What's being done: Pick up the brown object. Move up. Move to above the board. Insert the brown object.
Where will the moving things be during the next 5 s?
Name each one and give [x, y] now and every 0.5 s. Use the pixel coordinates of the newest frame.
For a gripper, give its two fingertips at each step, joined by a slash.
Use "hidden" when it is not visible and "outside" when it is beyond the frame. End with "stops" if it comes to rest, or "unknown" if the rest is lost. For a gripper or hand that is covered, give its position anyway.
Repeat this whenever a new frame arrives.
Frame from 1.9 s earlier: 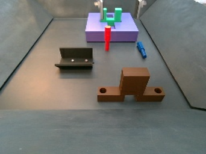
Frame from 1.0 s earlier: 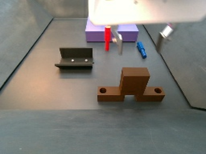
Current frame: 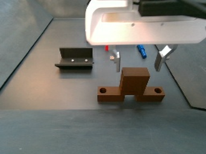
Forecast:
brown T-shaped block with two holes: [132, 86] [132, 86] [132, 86] [132, 86] [133, 85] [133, 85] [133, 84] [135, 77] [140, 54] [154, 8] hidden
gripper: [118, 69]/[154, 69] [118, 72]/[153, 71] [118, 81]/[150, 80] [117, 82]/[150, 81] [126, 81]/[140, 80] [125, 80]/[140, 80] [124, 79]/[139, 79] [126, 76]/[141, 75] [132, 42]/[151, 42] outside outside

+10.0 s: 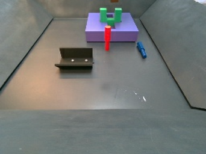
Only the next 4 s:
brown T-shaped block with two holes: [114, 0] [112, 1] [110, 4] [110, 9] [111, 13] [110, 16] [110, 17] [111, 18] [111, 21]
gripper: outside outside outside outside [109, 1]/[109, 3] [107, 4]/[108, 7] [108, 4]/[108, 6] [109, 6]/[109, 9] [109, 9]/[110, 12]

